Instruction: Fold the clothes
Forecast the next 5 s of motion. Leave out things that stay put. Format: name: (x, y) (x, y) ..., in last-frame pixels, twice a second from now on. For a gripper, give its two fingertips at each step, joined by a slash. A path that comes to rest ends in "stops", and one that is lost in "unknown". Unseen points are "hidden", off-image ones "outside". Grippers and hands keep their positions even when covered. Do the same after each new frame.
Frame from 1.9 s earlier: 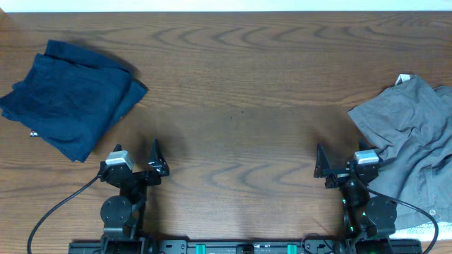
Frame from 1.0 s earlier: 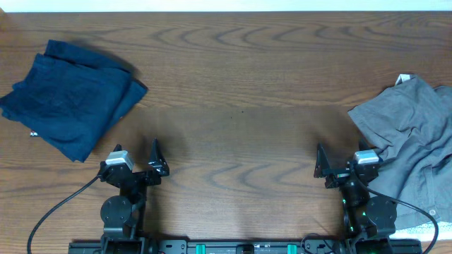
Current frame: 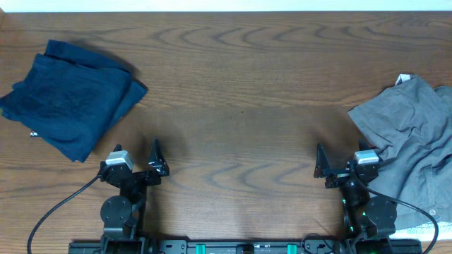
gray shorts: (405, 157) (405, 157) (405, 157) (405, 157) (405, 157) (405, 156) (403, 149) (395, 128) (395, 128) (394, 127) (367, 121)
robot's left gripper: (121, 146)/(156, 141) (121, 146)/(156, 141) (121, 146)/(156, 141) (124, 151)/(160, 146) (127, 145)/(163, 139) (128, 146)/(163, 139) (128, 137)/(163, 131) (127, 132)/(162, 126) (127, 135)/(162, 129) (127, 137)/(163, 131) (126, 128)/(162, 122)
robot's right gripper: (319, 144)/(357, 139) (319, 144)/(357, 139) (319, 144)/(357, 140) (327, 141)/(366, 140) (337, 115)/(374, 117) (358, 125)/(385, 129) (369, 91)/(369, 91) (367, 40)/(401, 51) (348, 130)/(382, 141) (339, 158)/(360, 166) (303, 115)/(303, 115)

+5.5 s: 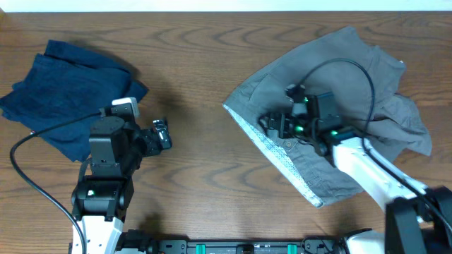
gray shorts: (333, 114) (333, 114) (333, 114) (316, 107) (293, 98) (275, 90) (275, 90) (274, 94) (273, 98) (276, 102) (278, 104)
robot's left gripper: (131, 124)/(166, 119) (174, 117)/(204, 113) (223, 120)/(248, 117) (234, 110)/(244, 107) (221, 74)/(222, 74) (196, 104)/(208, 84) (222, 150)/(243, 138) (229, 162)/(229, 162) (219, 167)/(220, 167) (204, 164)/(205, 164) (204, 163)/(204, 163)
robot's right gripper: (262, 120)/(288, 121) (335, 131)/(369, 145) (339, 138)/(373, 153) (339, 141)/(373, 155) (339, 141)/(373, 155) (338, 145)/(373, 159) (333, 150)/(367, 162) (335, 147)/(362, 156) (345, 146)/(346, 147) (373, 106)/(373, 106) (357, 119)/(394, 128)

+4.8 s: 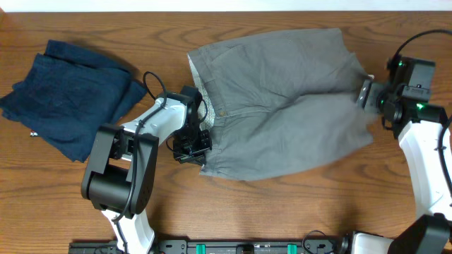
gray shorts: (278, 104) (278, 104) (278, 105) (283, 110) (288, 115) (289, 114) (292, 112) stops
robot's left gripper: (204, 163)/(204, 163) (204, 163)/(204, 163) (204, 163)/(204, 163) (203, 163)/(204, 163) (203, 163)/(204, 163) (203, 163)/(204, 163) (203, 163)/(204, 163) (203, 162)/(204, 162) (175, 151)/(199, 142) (187, 168)/(204, 154) (193, 173)/(206, 160)
robot's right gripper: (362, 96)/(397, 103) (352, 142)/(384, 153) (350, 152)/(367, 160) (360, 193)/(361, 194) (369, 147)/(390, 163) (366, 133)/(385, 147) (384, 111)/(384, 111) (377, 106)/(401, 130) (346, 141)/(372, 164) (338, 168)/(358, 196) (344, 171)/(362, 201)

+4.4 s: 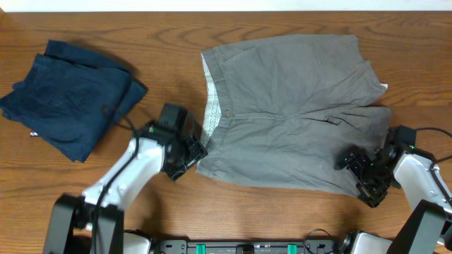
gray shorts: (293, 114) (293, 113) (294, 113) (293, 115) (291, 119) (289, 115) (286, 103) (287, 96) (288, 87) stops
robot's left gripper: (186, 169)/(205, 155) (191, 169)/(204, 156) (201, 178)/(209, 167) (204, 167)/(205, 166) (202, 181)/(202, 180) (199, 173)/(200, 173) (192, 163)/(192, 163) (193, 105)/(193, 105) (198, 61)/(198, 61) (179, 74)/(200, 59) (192, 105)/(211, 92)
robot's right gripper: (337, 169)/(358, 196) (341, 170)/(360, 201) (348, 174)/(366, 206) (355, 175)/(370, 206) (370, 192)/(370, 192) (368, 201)/(368, 201) (399, 157)/(399, 157) (395, 81)/(395, 81) (376, 52)/(376, 52) (351, 59)/(365, 68) (337, 103)/(354, 111)

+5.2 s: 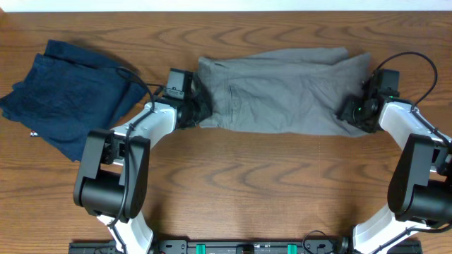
gray shorts: (288, 93) (295, 130) (295, 130) (296, 129) (294, 129) (278, 128) (251, 121) (251, 123) (243, 127) (235, 131) (231, 134)
robot's left gripper: (204, 115)/(212, 110) (203, 163)/(209, 161) (185, 147)/(213, 135) (197, 154)/(224, 141) (214, 149)/(215, 149) (201, 129)/(202, 129) (200, 117)/(201, 117) (202, 120)/(202, 119) (204, 119)/(205, 119) (232, 116)/(232, 116) (259, 129)/(261, 129)
robot's right gripper: (341, 115)/(357, 123) (351, 142)/(368, 152) (337, 101)/(357, 108) (295, 97)/(316, 97) (291, 105)/(311, 104) (272, 133)/(289, 133) (222, 138)/(236, 136) (257, 123)/(276, 123) (302, 126)/(314, 127) (271, 142)/(275, 141) (251, 143)/(259, 143)

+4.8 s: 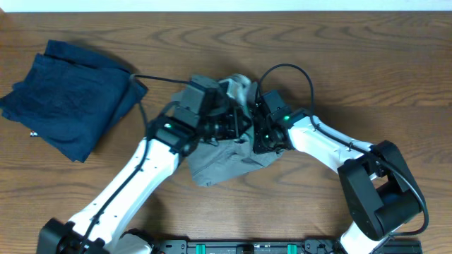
gray shorts: (230, 134) (231, 133) (232, 132) (235, 137) (243, 140) (250, 138) (250, 138) (250, 135) (250, 134) (246, 144) (245, 140)
robot's left gripper: (253, 124)/(254, 124) (251, 117)/(268, 117) (200, 85)/(219, 82) (187, 128)/(206, 124) (202, 153)/(225, 144) (203, 125)/(231, 119) (218, 119)/(242, 117) (232, 124)/(232, 124) (221, 134)/(222, 134) (208, 138)/(210, 137) (189, 136)/(213, 129)
robot's right gripper: (253, 146)/(258, 145) (274, 128)/(287, 129) (262, 112)/(277, 111) (251, 161)/(265, 158) (274, 115)/(294, 113) (271, 120)/(292, 117) (286, 108)/(309, 108) (284, 120)/(284, 120) (281, 106)/(281, 106) (269, 119)/(270, 119) (276, 121)/(287, 121)

